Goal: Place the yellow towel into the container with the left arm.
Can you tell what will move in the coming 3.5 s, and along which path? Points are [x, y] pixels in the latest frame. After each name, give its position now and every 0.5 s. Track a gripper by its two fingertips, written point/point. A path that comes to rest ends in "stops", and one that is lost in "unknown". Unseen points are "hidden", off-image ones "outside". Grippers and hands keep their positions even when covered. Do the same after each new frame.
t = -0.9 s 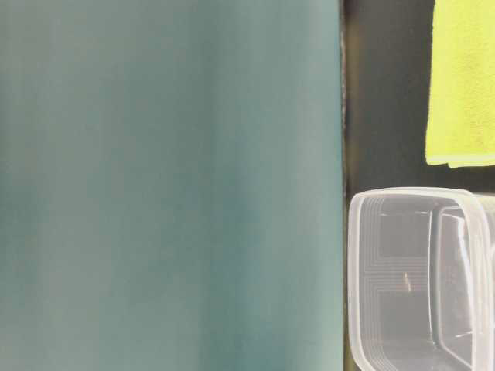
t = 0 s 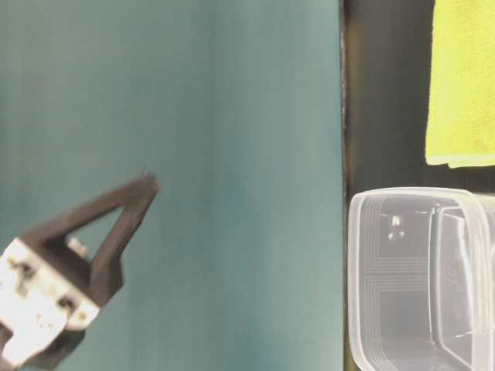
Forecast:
yellow towel: [466, 82] [466, 82] [466, 82] [466, 82] [414, 154] [362, 226] [328, 284] [356, 288]
robot gripper: [155, 182]/[151, 177] [269, 135]/[266, 129] [382, 89]/[380, 81] [493, 43]/[493, 32] [419, 132]/[417, 128] [343, 222]/[340, 223] [288, 293]/[284, 299] [318, 296]/[313, 301]

